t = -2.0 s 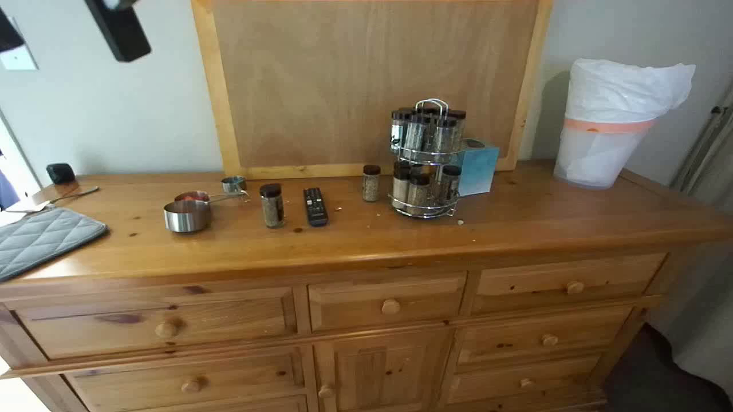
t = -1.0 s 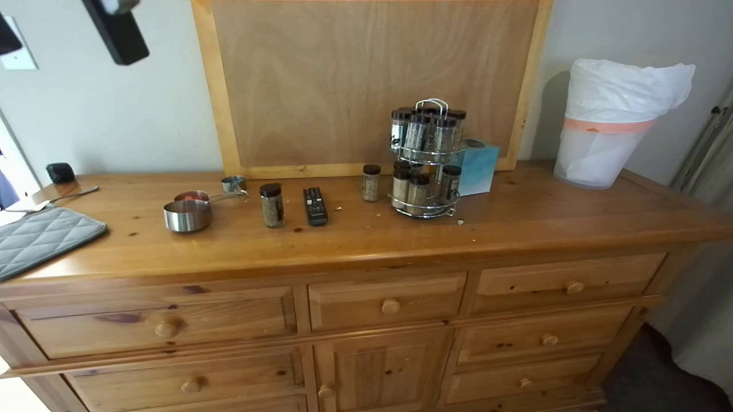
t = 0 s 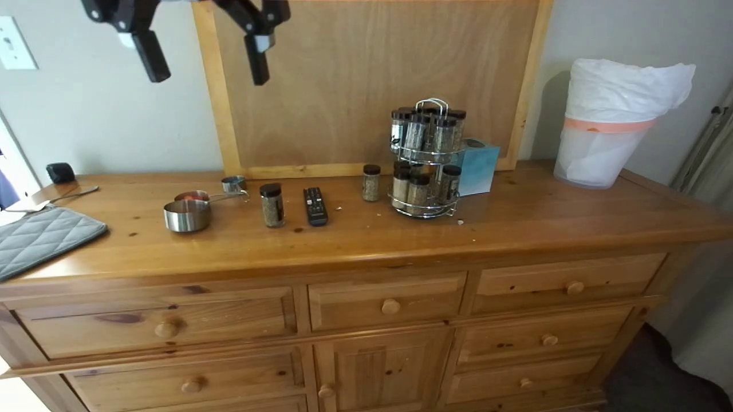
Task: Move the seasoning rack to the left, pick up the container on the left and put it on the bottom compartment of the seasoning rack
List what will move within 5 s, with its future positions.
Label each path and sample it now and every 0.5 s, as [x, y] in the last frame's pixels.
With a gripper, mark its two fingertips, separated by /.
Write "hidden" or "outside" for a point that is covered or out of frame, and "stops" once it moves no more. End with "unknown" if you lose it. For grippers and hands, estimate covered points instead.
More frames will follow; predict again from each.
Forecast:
gripper: [260, 82]/[167, 80] [344, 14]/[242, 13] [379, 5]/[291, 6] [381, 2]/[292, 3] [408, 16]/[337, 24] [413, 48]/[365, 53] [451, 53]/[415, 64] [456, 51]/[421, 64] [447, 70]/[417, 83] [449, 78]/[420, 94] [442, 89]/[417, 102]

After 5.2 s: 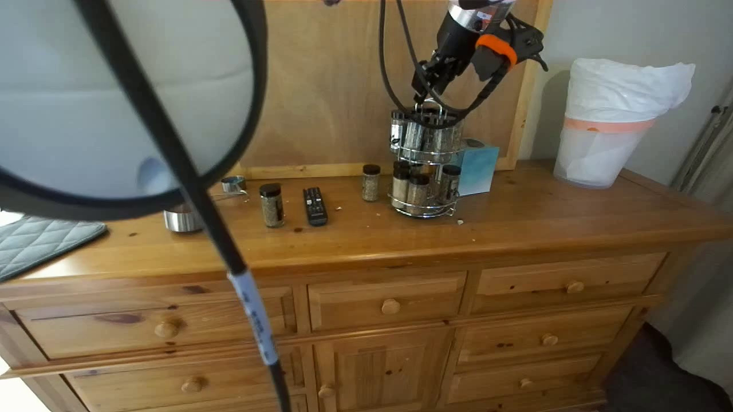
two-tier chrome seasoning rack: [426, 160] [426, 161] [426, 161] [426, 161] [423, 161] [416, 159] [410, 158] [409, 157] [412, 158] [412, 160] [402, 161]
gripper: [436, 94]/[417, 103] [435, 100]/[422, 105] [431, 104]/[423, 108] [426, 105]/[425, 105] [421, 103]/[420, 104] [404, 101]/[403, 101] [395, 100]/[394, 101] [395, 100]/[394, 100] [398, 100]/[397, 100] [410, 102]/[408, 102] [400, 100]/[398, 100]

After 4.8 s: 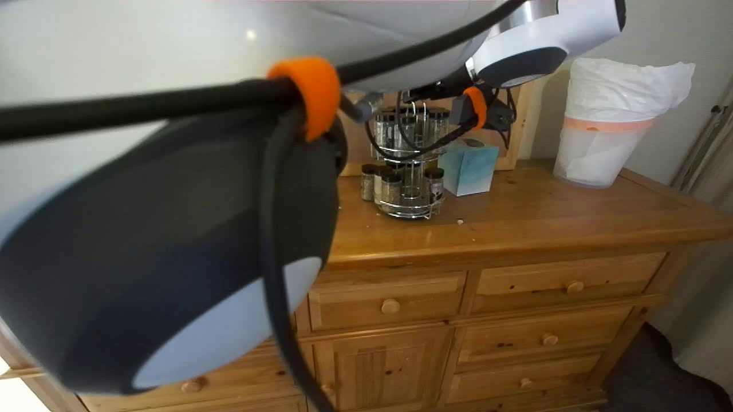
two-tier chrome seasoning rack: [409, 161] [391, 161] [373, 161] [359, 161] stops
gripper: [405, 102]/[403, 101] [392, 99]/[390, 99] [370, 98]/[369, 98] [349, 98]/[347, 97] [346, 98]/[344, 97] [347, 101]/[346, 101] [357, 102]/[350, 101] [370, 91]/[348, 89] [391, 87]/[369, 89] [392, 104]/[384, 105] [396, 106]/[395, 106]

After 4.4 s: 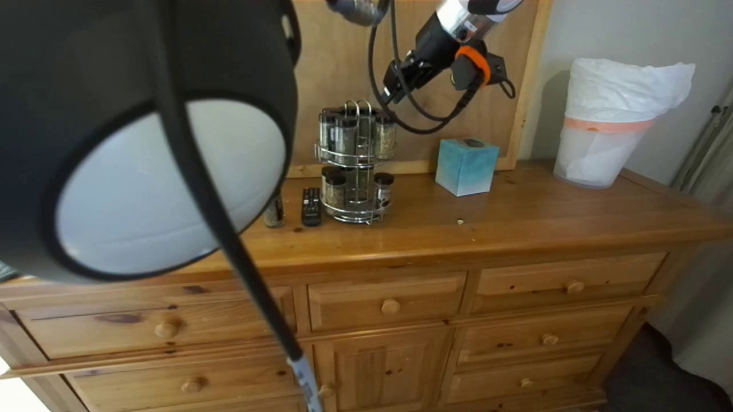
gripper: [392, 102]/[382, 104] [395, 106]/[395, 106] [394, 93]/[382, 93] [393, 70]/[357, 61] [388, 83]/[345, 63] [404, 79]/[353, 69] [378, 72]/[326, 73] [355, 75]/[302, 75] [357, 79]/[305, 79] [308, 142]/[259, 142] [286, 186]/[240, 188]

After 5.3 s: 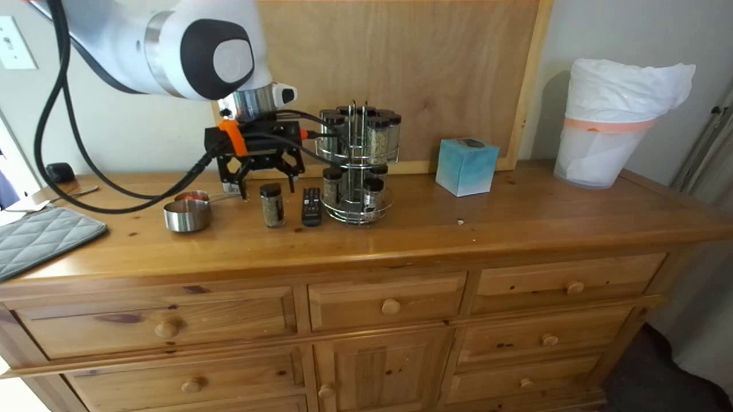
glass spice jar with black lid and dark label: [271, 205] [271, 205] [271, 205] [271, 205] [271, 205] [271, 205] [274, 205] [274, 203] [270, 198] [281, 193] [292, 188]
gripper: [291, 192]/[247, 198] [298, 194]/[256, 201] [297, 197]/[255, 204] [288, 201]/[248, 208] [291, 205]/[252, 209] [287, 203]/[249, 205] [291, 210]/[269, 209] [291, 209]/[272, 209] [274, 197]/[255, 198] [291, 190]/[272, 191] [302, 188]/[283, 190]

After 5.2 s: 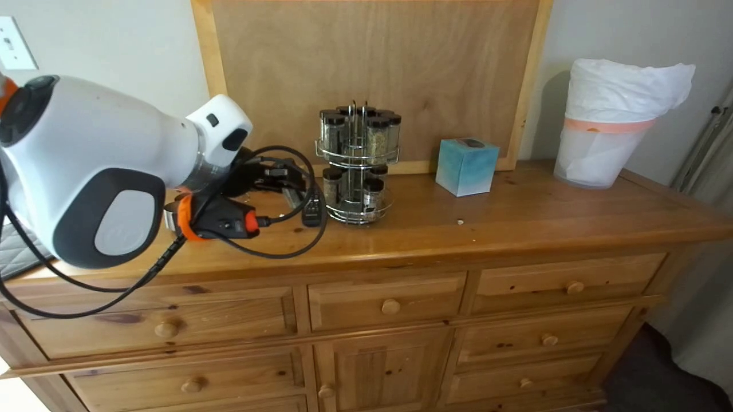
glass spice jar with black lid and dark label: [292, 188] [302, 187] [329, 187] [349, 187] [354, 192] [354, 196] stops
gripper: [302, 188]/[283, 190] [307, 185]/[288, 186] [325, 182]/[305, 182] [338, 185]/[318, 184] [341, 192]/[322, 191] [339, 192]/[320, 192] [343, 191]/[324, 191] [348, 196]/[330, 195] [349, 200]/[330, 199] stops

